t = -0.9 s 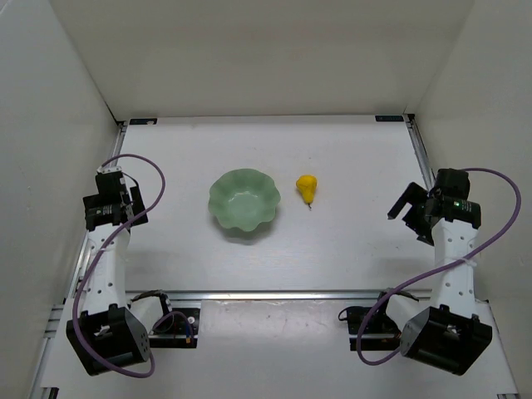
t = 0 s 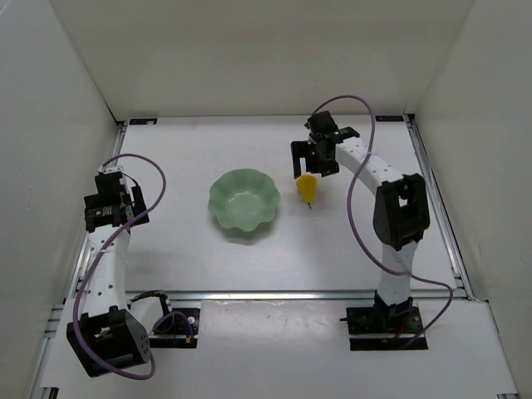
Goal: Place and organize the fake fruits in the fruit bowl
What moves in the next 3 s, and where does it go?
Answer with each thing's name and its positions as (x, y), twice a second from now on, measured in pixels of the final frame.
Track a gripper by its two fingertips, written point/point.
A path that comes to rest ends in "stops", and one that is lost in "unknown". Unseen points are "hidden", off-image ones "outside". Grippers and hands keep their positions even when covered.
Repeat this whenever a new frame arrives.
yellow pear: (307, 188) (308, 189) (286, 169) (259, 179) (243, 188) (248, 192) (248, 192)
right gripper: (297, 178)/(327, 175) (298, 190)/(320, 189) (278, 171)/(297, 169) (301, 163)/(330, 164) (342, 168)/(375, 177) (388, 186)/(416, 204) (387, 187)/(415, 204)

